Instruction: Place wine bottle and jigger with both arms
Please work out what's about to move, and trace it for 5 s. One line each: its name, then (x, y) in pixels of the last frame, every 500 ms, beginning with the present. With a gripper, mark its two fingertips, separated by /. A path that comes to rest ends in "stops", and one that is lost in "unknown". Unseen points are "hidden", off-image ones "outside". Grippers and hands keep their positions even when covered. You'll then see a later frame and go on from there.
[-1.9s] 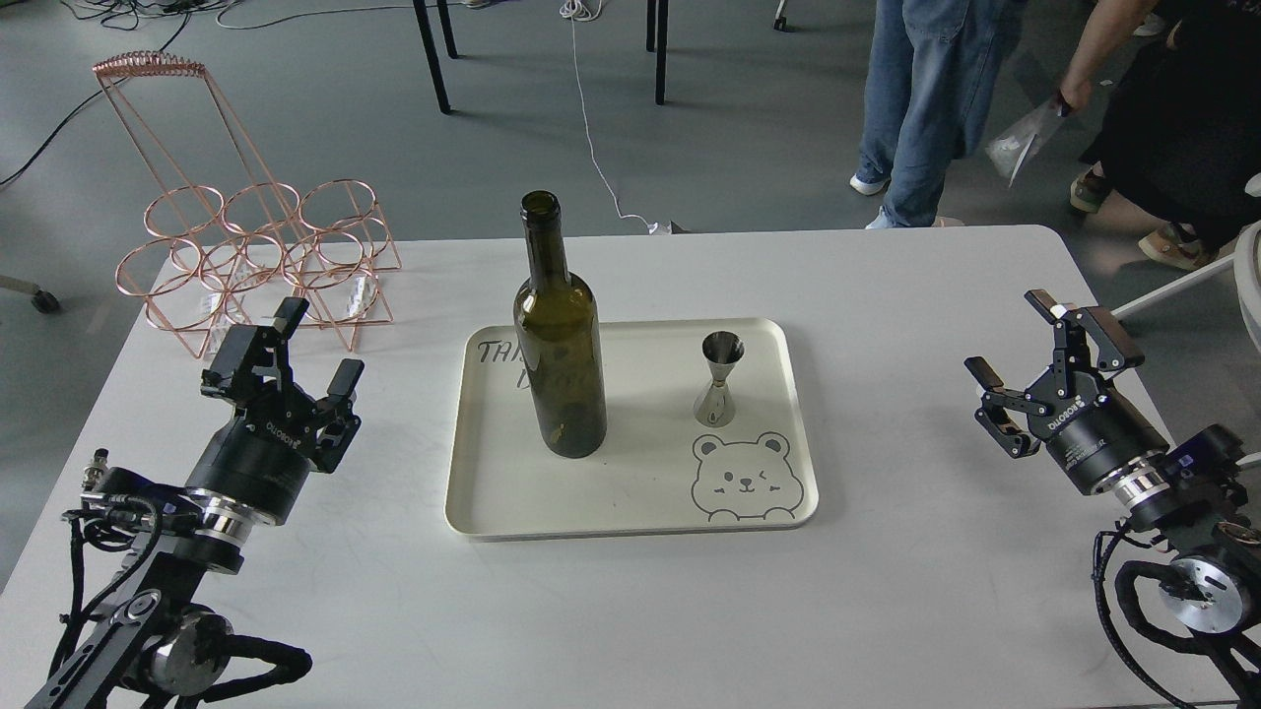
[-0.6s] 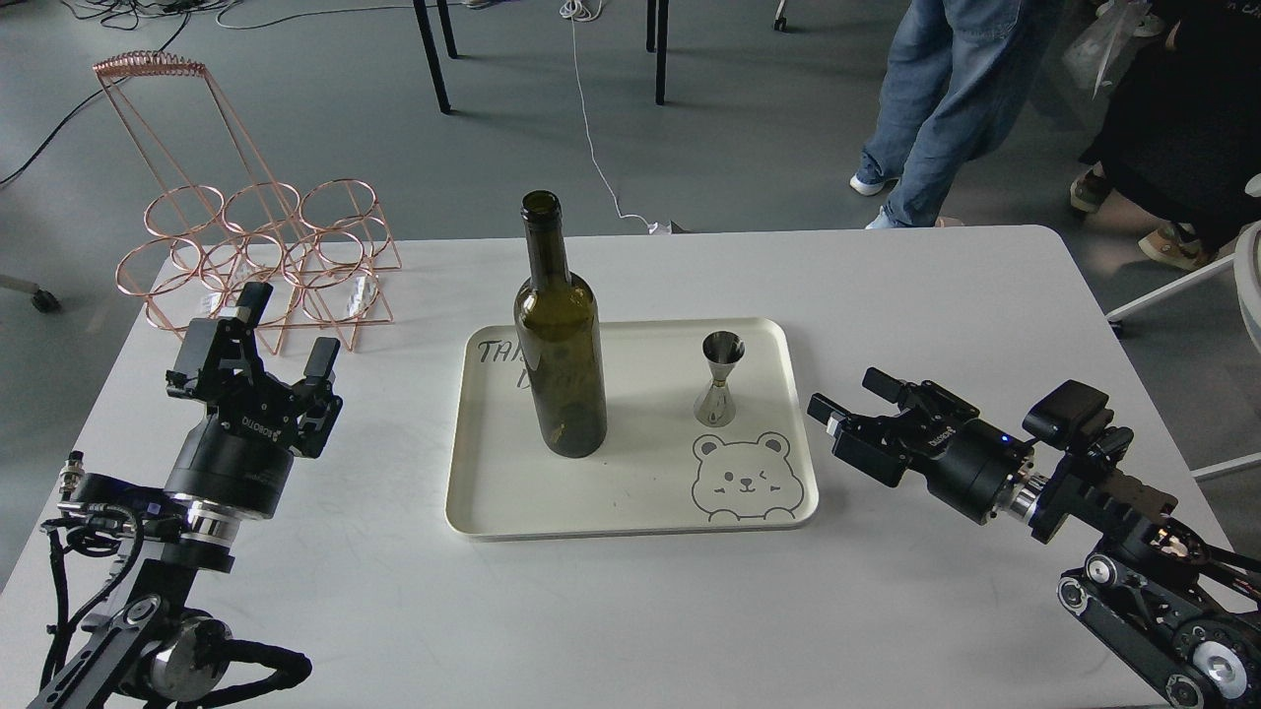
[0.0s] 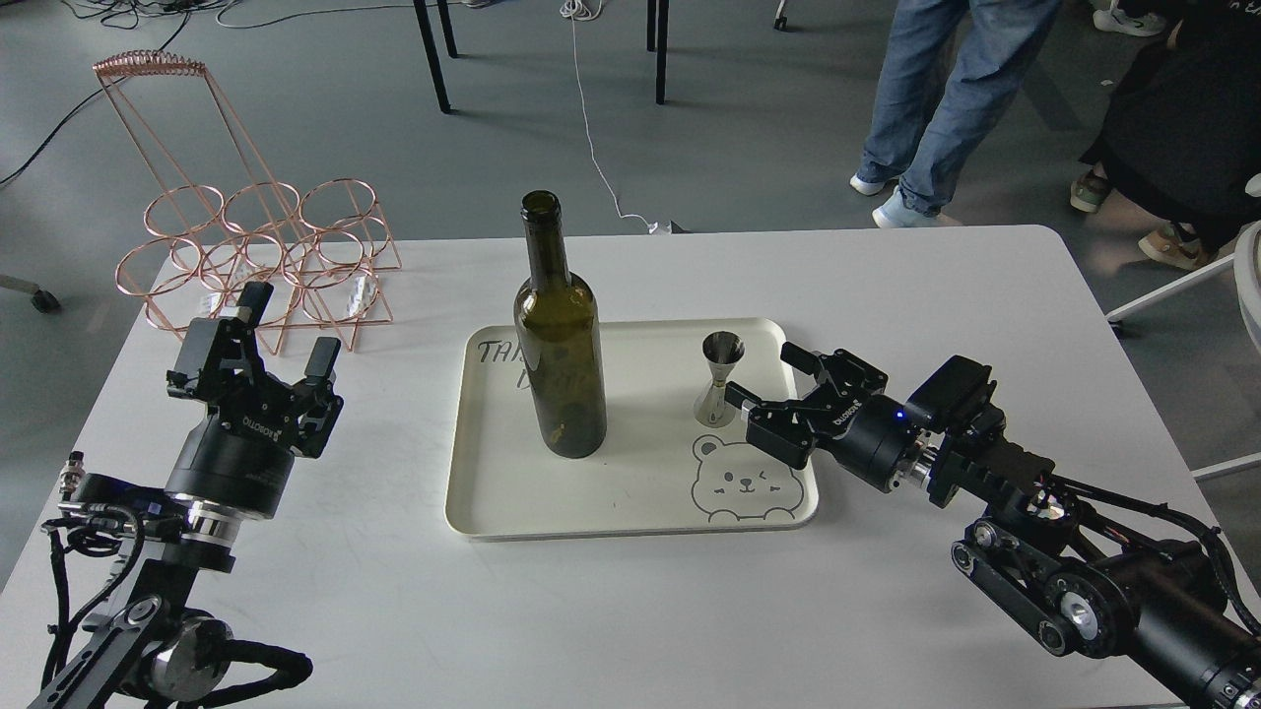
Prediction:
steel jigger: (719, 378) (719, 378) (719, 378) (721, 375) (719, 344) (847, 298) (946, 325) (975, 346) (962, 364) (956, 371) (954, 375)
robot's right gripper: (730, 389)/(782, 351) (704, 388)/(749, 356) (700, 380)/(731, 358) (703, 369)/(722, 355) (702, 343)/(717, 331) (826, 274)/(845, 262) (940, 314)/(961, 304) (963, 335)/(985, 326) (947, 352)/(970, 343) (939, 358)/(974, 345) (948, 387)/(1015, 362)

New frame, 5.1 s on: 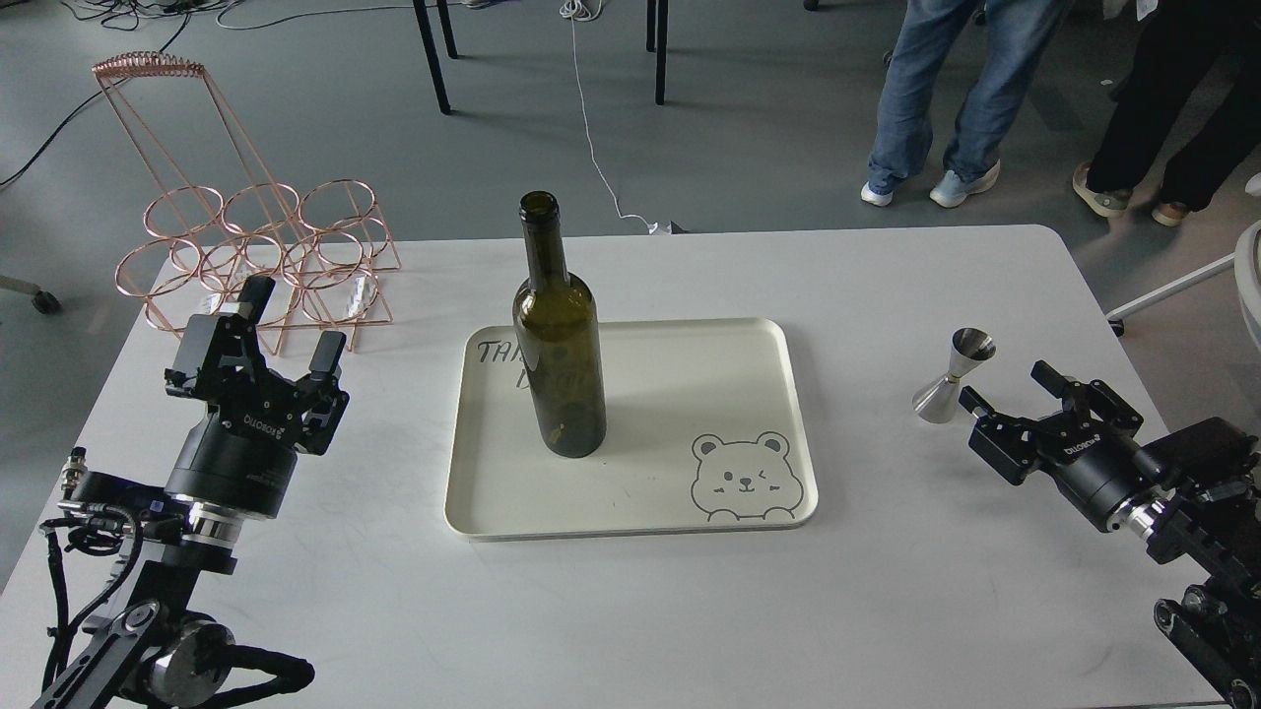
robot's left gripper: (259, 276)/(333, 326) (261, 276)/(334, 326) (251, 270)/(323, 321) (235, 267)/(302, 320) (335, 296)/(340, 330) (432, 273)/(373, 230) (526, 266)/(469, 202) (574, 273)/(520, 212) (590, 248)/(540, 195) (597, 245)/(561, 207) (589, 230)/(576, 215)
robot's right gripper: (963, 392)/(1031, 366) (974, 373)/(1026, 364) (954, 131)/(934, 189) (886, 191)/(848, 260) (927, 187)/(876, 258) (912, 216)/(864, 284) (916, 221)/(868, 289) (931, 212)/(881, 281) stops

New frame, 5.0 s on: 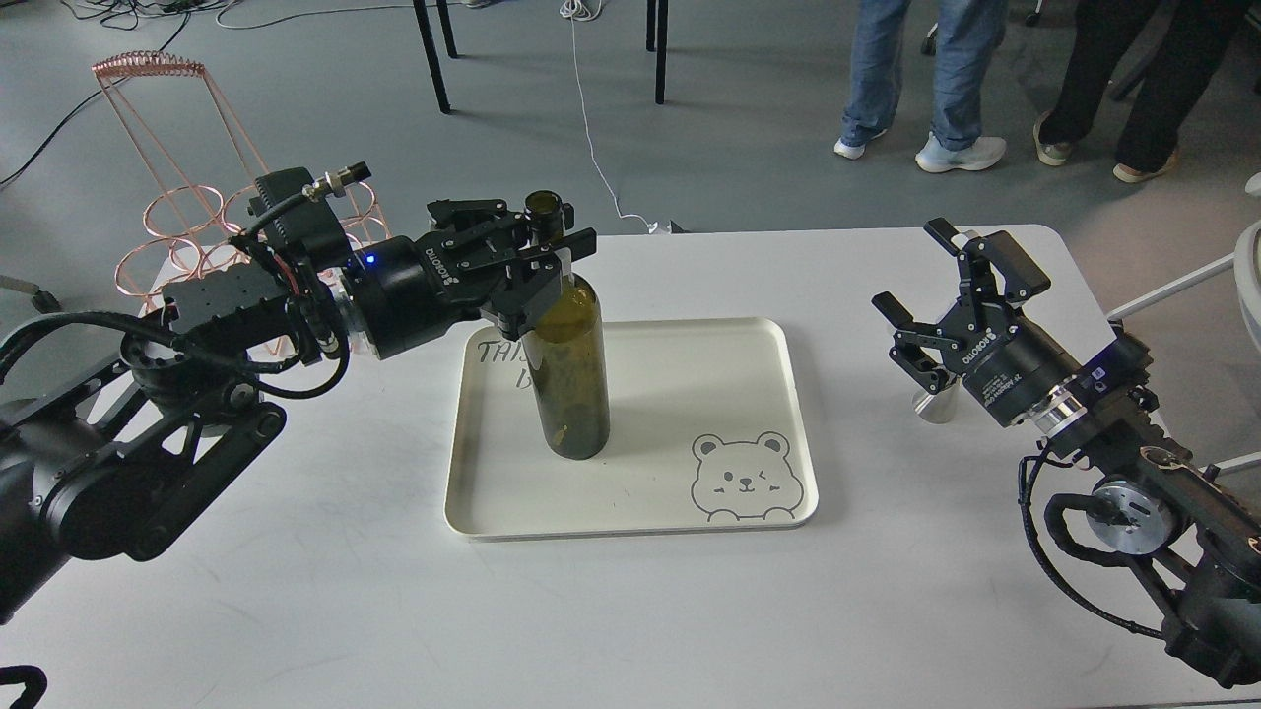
dark green wine bottle: (564, 345) (407, 198) (268, 93) (262, 116) (266, 128) (259, 137) (261, 146) (271, 159) (277, 172) (287, 181) (290, 191)
robot's left gripper: (590, 227)/(577, 213) (493, 16)/(475, 0) outside outside outside outside outside outside (245, 13)/(222, 10) (252, 14)/(230, 11) (259, 37)/(237, 33)

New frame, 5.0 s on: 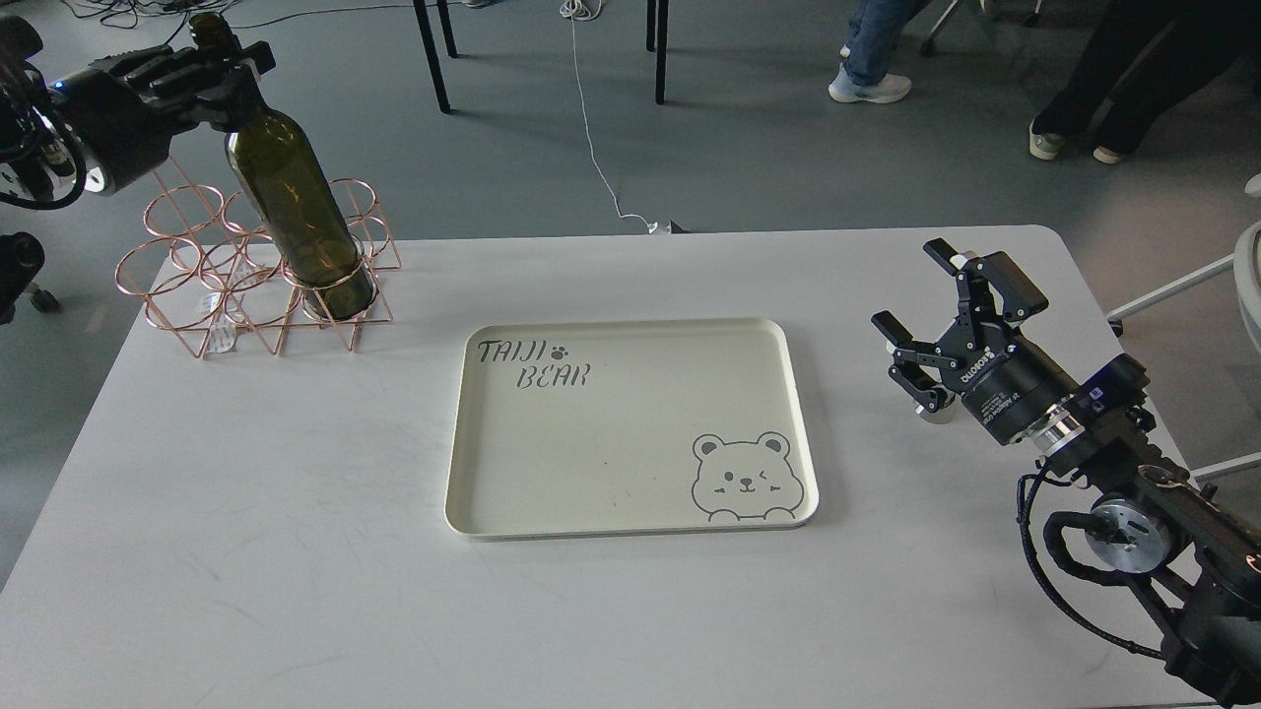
dark green wine bottle: (290, 191) (292, 199) (294, 205) (294, 215) (302, 217) (303, 217) (305, 219) stops
robot's left gripper: (259, 38)/(237, 34) (262, 50)/(239, 46) (266, 59)/(244, 56) (261, 71)/(239, 69) (276, 76)/(252, 73) (288, 80)/(238, 74) (292, 85)/(232, 77) (294, 87)/(224, 80) (281, 97)/(272, 96) (302, 110)/(238, 100) (302, 102)/(233, 92)

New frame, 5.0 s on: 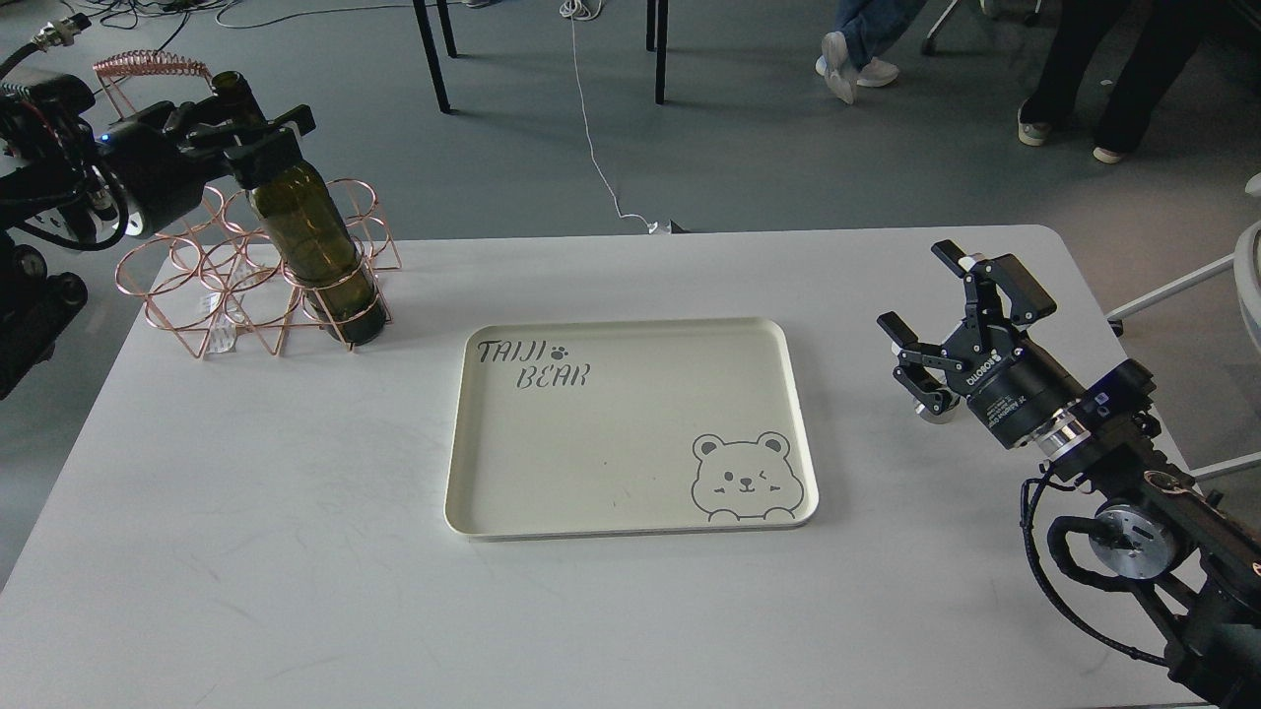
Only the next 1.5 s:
robot's left gripper: (302, 102)/(233, 92) outside outside (355, 69)/(397, 137)
robot's right gripper: (939, 244)/(888, 310) (940, 243)/(889, 309) (964, 213)/(905, 279) (993, 171)/(925, 237)

